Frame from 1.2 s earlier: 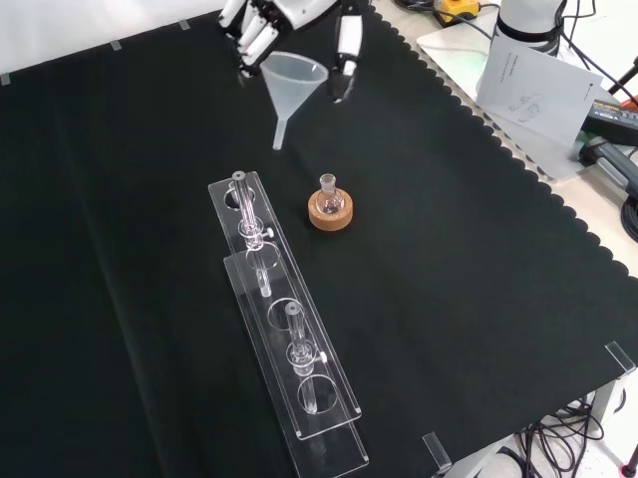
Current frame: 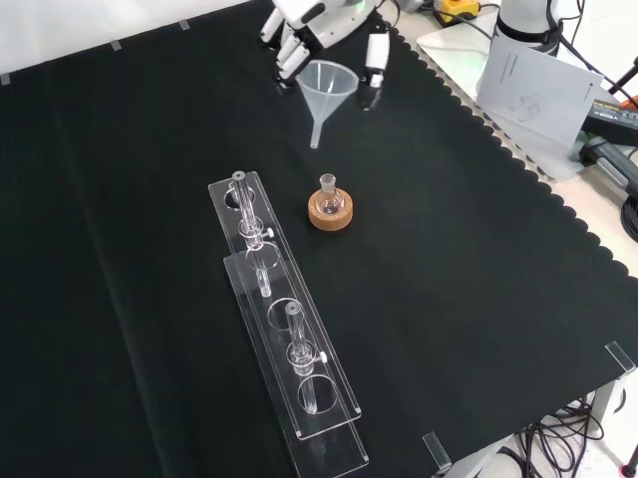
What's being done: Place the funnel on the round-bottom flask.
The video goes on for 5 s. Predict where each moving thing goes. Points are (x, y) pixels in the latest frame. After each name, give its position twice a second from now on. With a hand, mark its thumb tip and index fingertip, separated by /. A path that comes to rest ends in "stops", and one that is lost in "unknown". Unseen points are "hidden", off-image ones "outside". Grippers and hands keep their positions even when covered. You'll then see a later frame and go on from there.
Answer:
translucent plastic funnel: (325, 92) (338, 101) (351, 111) (352, 117) (335, 118) (335, 122) (334, 125) (333, 129) (332, 133) (331, 138) (331, 145)
five-fingered robot hand: (366, 106)/(284, 88) (379, 114)/(298, 98) (392, 123)/(312, 109) (391, 130)/(314, 117) (370, 132)/(298, 119) (369, 136)/(297, 123) (368, 139)/(297, 128) (368, 142)/(297, 133) (367, 146)/(296, 138) (366, 151)/(295, 143) (366, 158)/(296, 151)

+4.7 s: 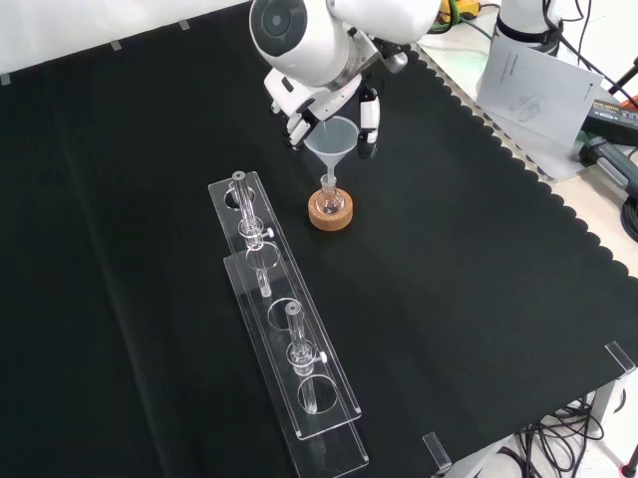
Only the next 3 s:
translucent plastic funnel: (331, 142) (331, 147) (332, 153) (329, 154) (330, 153) (333, 153) (331, 159)
five-fingered robot hand: (366, 155)/(295, 148) (367, 159)/(296, 153) (366, 166)/(296, 161) (365, 165)/(294, 162) stops

